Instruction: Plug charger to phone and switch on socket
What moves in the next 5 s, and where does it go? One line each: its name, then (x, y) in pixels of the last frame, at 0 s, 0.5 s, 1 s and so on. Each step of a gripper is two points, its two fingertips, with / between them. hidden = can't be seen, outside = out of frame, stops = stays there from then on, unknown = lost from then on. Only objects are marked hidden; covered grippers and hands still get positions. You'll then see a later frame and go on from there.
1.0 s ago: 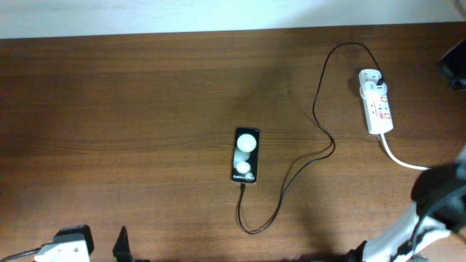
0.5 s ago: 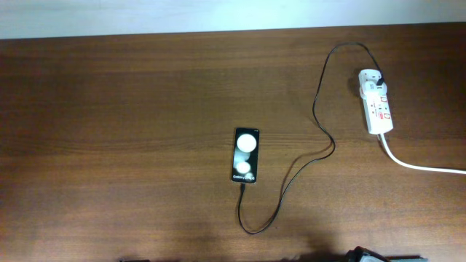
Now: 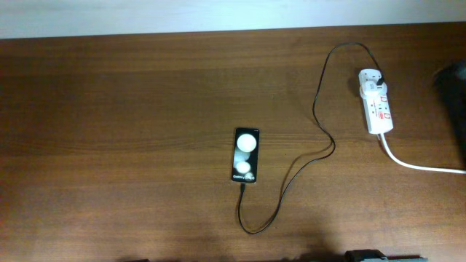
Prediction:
robot's left gripper: outside (61, 224)/(114, 211) (88, 169)/(128, 158) (95, 172)/(132, 159) (99, 176)/(135, 163) (101, 174)/(137, 162) (104, 172)/(142, 163) (112, 168)/(152, 165) stops
robot's right gripper: (433, 72)/(433, 71) outside outside outside outside outside outside (398, 242)/(460, 214) (327, 158)/(360, 154) (318, 162)/(354, 154) (318, 162)/(355, 154)

